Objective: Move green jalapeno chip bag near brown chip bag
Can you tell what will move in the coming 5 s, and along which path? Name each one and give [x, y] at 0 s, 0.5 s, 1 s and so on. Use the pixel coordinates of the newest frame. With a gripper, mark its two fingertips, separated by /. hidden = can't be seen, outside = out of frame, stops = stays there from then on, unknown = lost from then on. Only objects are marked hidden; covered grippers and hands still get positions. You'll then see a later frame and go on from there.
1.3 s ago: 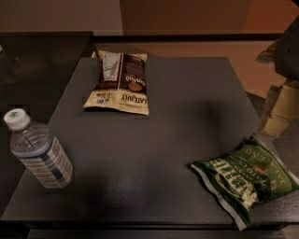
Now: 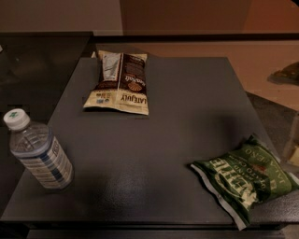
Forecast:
green jalapeno chip bag: [245, 178] [245, 178] [245, 178] [244, 179] [243, 179] [241, 179] [230, 170] [216, 145] [203, 125] [190, 107] [180, 96]
robot gripper: [268, 78]/[285, 164] [266, 105]/[290, 200] [264, 123]/[291, 225] [255, 132]/[277, 214] [246, 141]/[264, 202] [238, 148]/[254, 190] [231, 145]/[246, 172] [221, 121]/[230, 148] [209, 102]/[217, 127] [197, 85]/[205, 109] [186, 75]/[193, 98]

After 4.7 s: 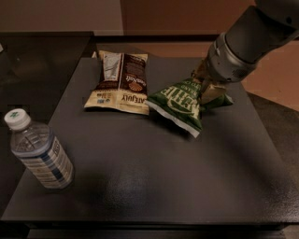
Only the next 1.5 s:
green jalapeno chip bag: [186, 101] [176, 94] [170, 90] [168, 88]
robot gripper: [193, 79]/[200, 103] [183, 73]/[190, 96] [177, 70]/[182, 92] [175, 69]/[180, 91]

